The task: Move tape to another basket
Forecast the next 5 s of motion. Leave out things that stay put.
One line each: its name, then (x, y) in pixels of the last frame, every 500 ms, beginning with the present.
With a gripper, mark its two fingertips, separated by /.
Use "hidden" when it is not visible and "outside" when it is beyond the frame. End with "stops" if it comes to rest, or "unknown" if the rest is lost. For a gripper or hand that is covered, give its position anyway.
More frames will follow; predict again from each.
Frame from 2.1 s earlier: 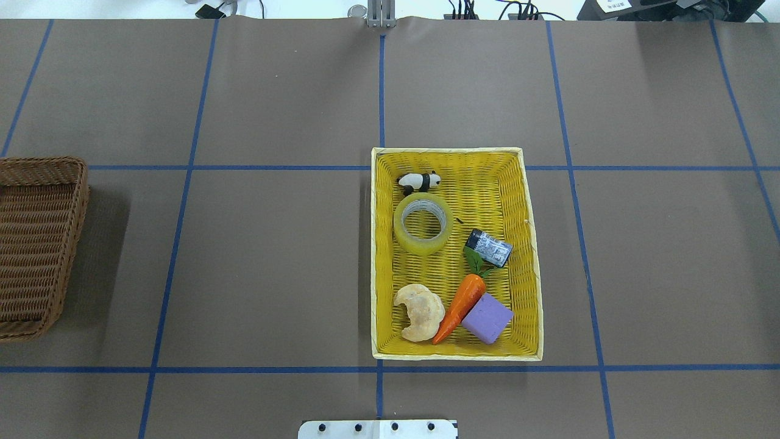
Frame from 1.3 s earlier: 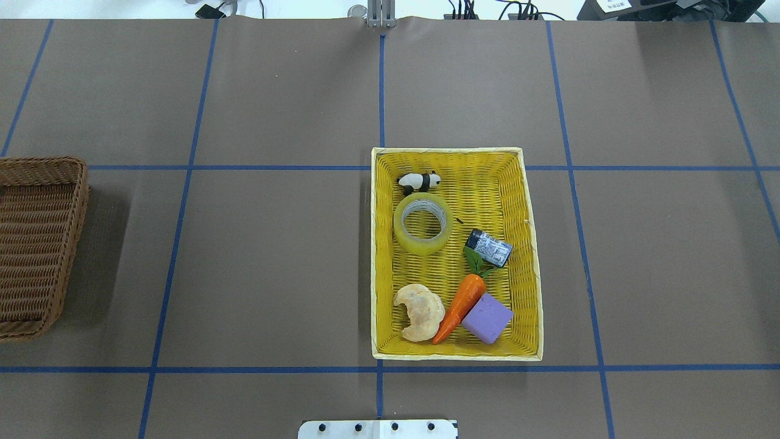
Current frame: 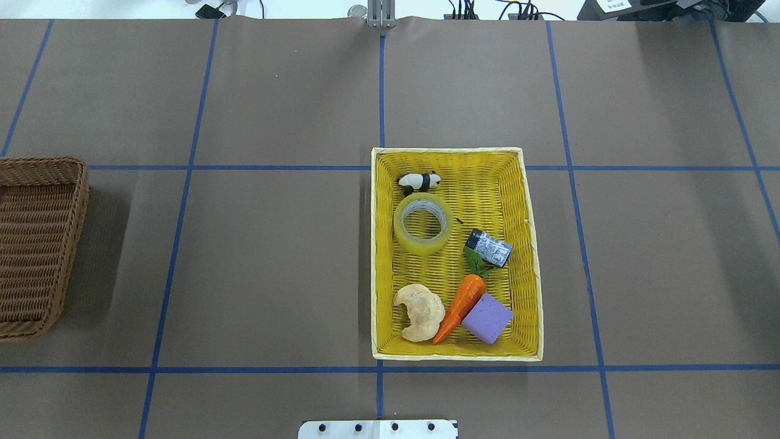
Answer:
yellow tape roll: (423, 223) (423, 223) (423, 223) (423, 223) (423, 223) (423, 223) (423, 217) (423, 210) (423, 202) (399, 181) (356, 160)
robot's right gripper: outside (697, 106)/(727, 84) (542, 134)/(581, 117) (471, 178)/(513, 162) (439, 216)/(480, 202) (430, 220)/(463, 208) (432, 222)/(457, 213) (440, 219)/(449, 216) (443, 200)/(453, 196) (421, 176)/(431, 173) (376, 156)/(388, 154)

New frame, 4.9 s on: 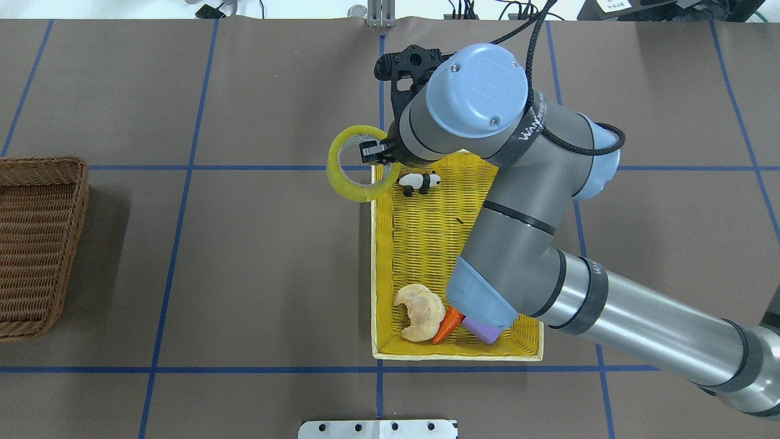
yellow tape roll: (363, 163) (303, 134) (266, 133) (233, 137) (203, 139) (190, 139) (189, 137) (195, 135) (199, 133) (196, 134) (177, 138)
robot's left gripper: outside outside (31, 83)/(48, 100) (102, 86)/(118, 98) (142, 85)/(159, 93) (162, 96)/(179, 104) (168, 105)/(184, 114) (176, 110)/(186, 117) (175, 111)/(185, 117) (172, 113)/(182, 118) (154, 119)/(165, 124)
robot's right gripper: (383, 159)/(395, 157) (321, 132)/(333, 131) (276, 128)/(288, 126) (253, 138)/(266, 136) (230, 137)/(243, 135) (217, 136)/(231, 134) (215, 134)/(229, 133) (203, 135)/(242, 131) (198, 140)/(258, 133) (214, 140)/(274, 133) (305, 103)/(358, 98)

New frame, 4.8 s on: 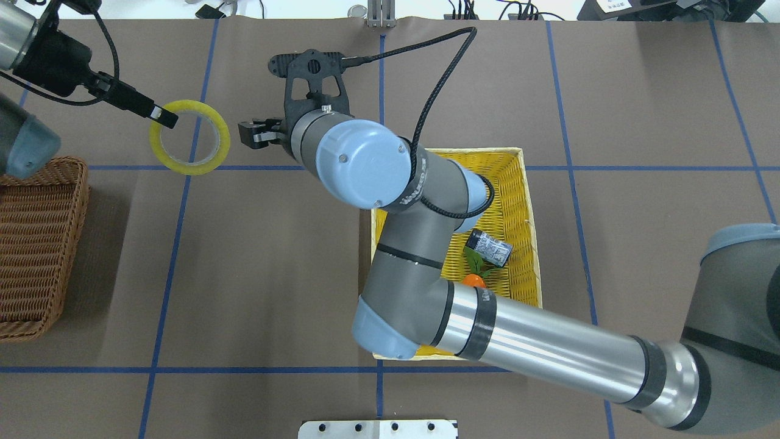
yellow tape roll: (190, 137) (152, 143) (90, 171) (48, 212) (20, 243) (9, 257) (5, 259) (6, 254) (11, 252) stops
robot's left gripper: (164, 117)/(174, 122) (128, 122)/(138, 127) (65, 156)/(75, 159) (19, 204)/(28, 202) outside outside outside outside outside outside outside
robot's right gripper: (258, 124)/(314, 118) (379, 75)/(428, 70) (501, 55)/(546, 49) (635, 62)/(680, 44) (777, 96)/outside outside outside outside outside outside outside

